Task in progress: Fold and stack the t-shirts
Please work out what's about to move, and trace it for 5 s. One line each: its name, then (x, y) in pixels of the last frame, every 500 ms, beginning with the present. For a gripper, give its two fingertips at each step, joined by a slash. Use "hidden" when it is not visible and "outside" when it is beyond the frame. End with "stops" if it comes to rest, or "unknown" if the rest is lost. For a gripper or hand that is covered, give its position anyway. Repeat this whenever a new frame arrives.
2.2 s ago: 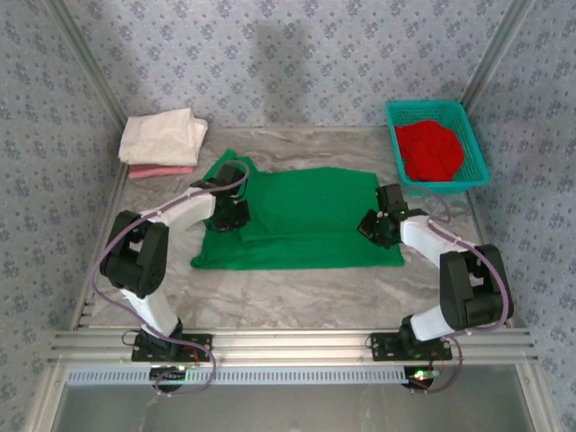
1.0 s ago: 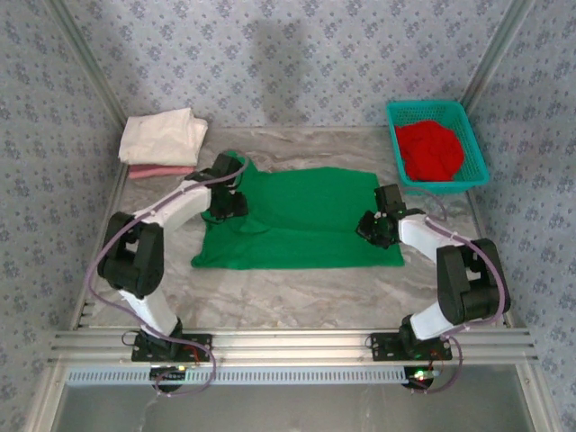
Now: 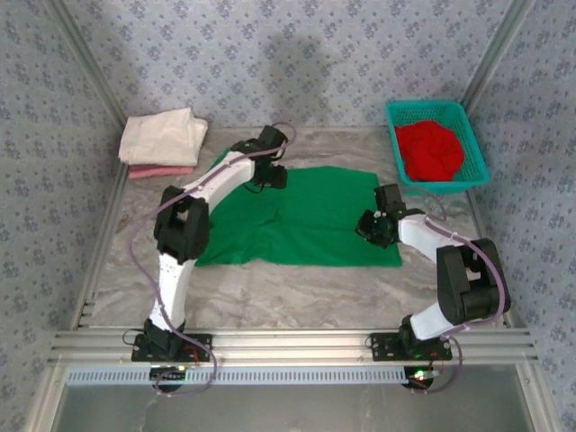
green t-shirt: (292, 214) (292, 214) (292, 214) (292, 214) (292, 214) (290, 215) (286, 218) (287, 219) (289, 224) (290, 229) (289, 229)
robot's left gripper: (268, 182)/(280, 183) (216, 202)/(235, 200) (207, 252)/(218, 248) (195, 251)/(195, 251) (197, 260)/(212, 252) (199, 256)/(199, 256) (190, 263)/(191, 263) (193, 205)/(200, 201) (218, 229)/(224, 226) (209, 199)/(222, 194) (215, 159)/(232, 156)
robot's right gripper: (359, 231)/(362, 233) (362, 230)/(367, 233) (379, 233)/(391, 239) (391, 239)/(392, 239) (386, 234)/(395, 240) (391, 240)/(391, 240) (394, 240)/(394, 240) (360, 195)/(361, 195) (354, 214)/(355, 214) (362, 217)/(362, 217) (347, 161)/(358, 165)

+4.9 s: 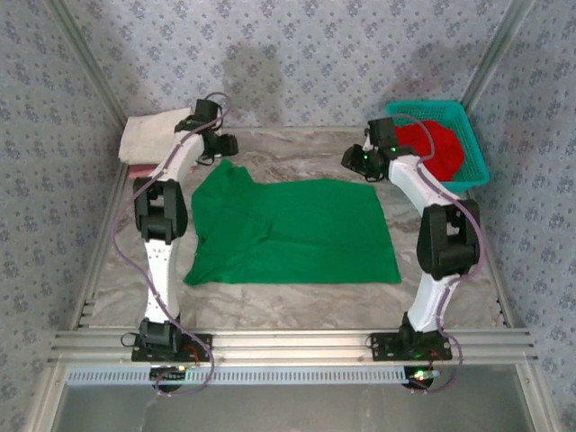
robot's left gripper: (215, 153)/(232, 150) (218, 166)/(233, 164) (226, 165)/(226, 165) (221, 146)/(221, 146) (221, 145)/(221, 145) (214, 161)/(214, 161) (205, 170)/(205, 170) (202, 166)/(202, 166) (202, 177)/(202, 177) stops
robot's right gripper: (346, 162)/(355, 166) (357, 175)/(373, 179) (360, 179)/(374, 182) (369, 182)/(369, 182) (370, 170)/(371, 170) (367, 162)/(378, 167) (354, 178)/(363, 182) (350, 173)/(351, 173) (354, 166)/(366, 171) (352, 183)/(363, 188) (343, 176)/(352, 182)

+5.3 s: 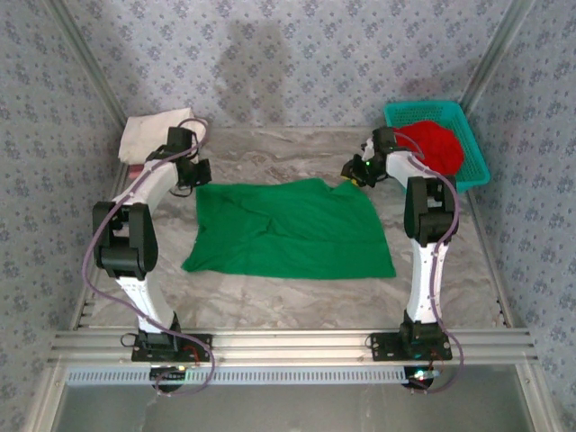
green t-shirt: (291, 230) (291, 229) (291, 229) (291, 227) (292, 230) (295, 241) stops
robot's left gripper: (203, 179)/(203, 179) (203, 178)/(203, 178) (199, 177)/(199, 177) (197, 173)/(197, 173) (200, 178)/(200, 178) (203, 229)/(205, 228) (206, 225)/(221, 224) (249, 220)/(264, 225) (258, 223)/(258, 223) (261, 225)/(265, 227) (248, 228)/(254, 231)
robot's right gripper: (342, 176)/(347, 179) (351, 174)/(352, 174) (354, 178)/(355, 179) (361, 171)/(361, 171) (368, 169)/(369, 169) (377, 189)/(378, 189) (382, 198)/(394, 201) (345, 205)/(358, 206) (344, 221)/(352, 221) (349, 214)/(357, 214) (348, 211)/(362, 211)

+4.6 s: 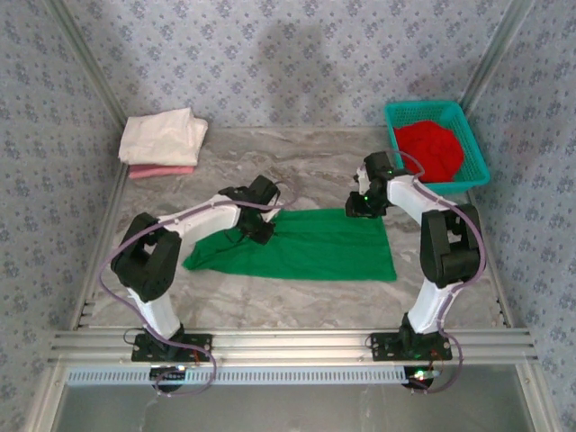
robot's left gripper: (261, 234)/(265, 236) (241, 225)/(248, 227) (231, 222)/(238, 224) (221, 223)/(229, 223) (221, 224)/(229, 225) (220, 224)/(229, 225) (213, 225)/(222, 225) (210, 228)/(221, 228) (217, 231)/(232, 233) (218, 233)/(232, 234) (222, 238)/(223, 238)
robot's right gripper: (349, 214)/(358, 215) (347, 212)/(361, 211) (356, 213)/(357, 213) (367, 212)/(378, 213) (368, 214)/(369, 214) (376, 216)/(377, 216) (383, 206)/(384, 206) (383, 213)/(393, 215) (370, 218)/(383, 220) (375, 219)/(376, 219) (383, 221)/(384, 222)

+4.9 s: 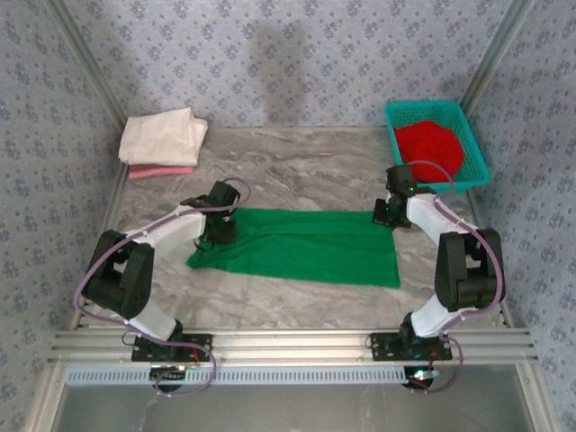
green t-shirt: (299, 246) (300, 245) (297, 239) (289, 227) (287, 230) stops
robot's left gripper: (220, 236)/(225, 236) (225, 239)/(225, 239) (235, 212)/(235, 212) (253, 146)/(253, 146) (227, 158)/(227, 158) (243, 223)/(243, 223) (241, 227)/(241, 227) (232, 230)/(232, 230) (227, 230)/(227, 230) (227, 228)/(227, 228) (250, 239)/(250, 239)
robot's right gripper: (383, 220)/(384, 220) (361, 217)/(362, 217) (364, 235)/(365, 236) (319, 275)/(320, 275) (307, 219)/(311, 220) (291, 194)/(302, 196) (282, 200)/(292, 202) (269, 207)/(278, 207) (262, 218)/(270, 219) (298, 224)/(309, 226) (304, 262)/(315, 261)

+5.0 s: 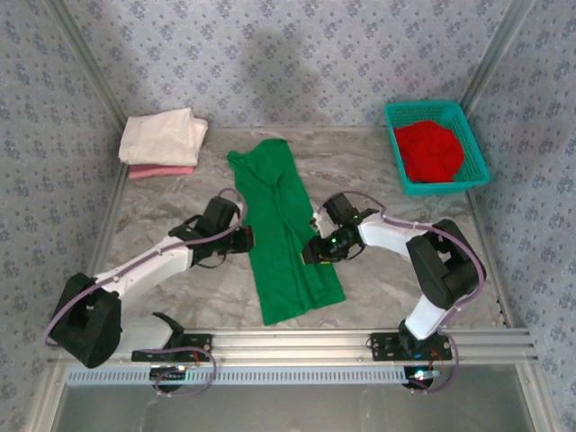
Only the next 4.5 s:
green t-shirt: (285, 233) (285, 233) (285, 233) (285, 235) (285, 236) (284, 233) (290, 225) (293, 218) stops
robot's left gripper: (251, 240)/(251, 240) (242, 268)/(242, 268) (234, 259)/(234, 259) (231, 224)/(231, 224) (244, 180)/(244, 180) (246, 167)/(246, 167) (255, 164)/(255, 164) (249, 139)/(249, 139) (241, 218)/(249, 215) (260, 274)/(270, 271)
robot's right gripper: (304, 262)/(314, 261) (298, 277)/(300, 277) (289, 301)/(290, 300) (279, 270)/(279, 270) (291, 175)/(291, 175) (294, 180)/(295, 180) (309, 174)/(309, 174) (309, 160)/(310, 161) (311, 200)/(320, 204) (333, 255)/(343, 260)

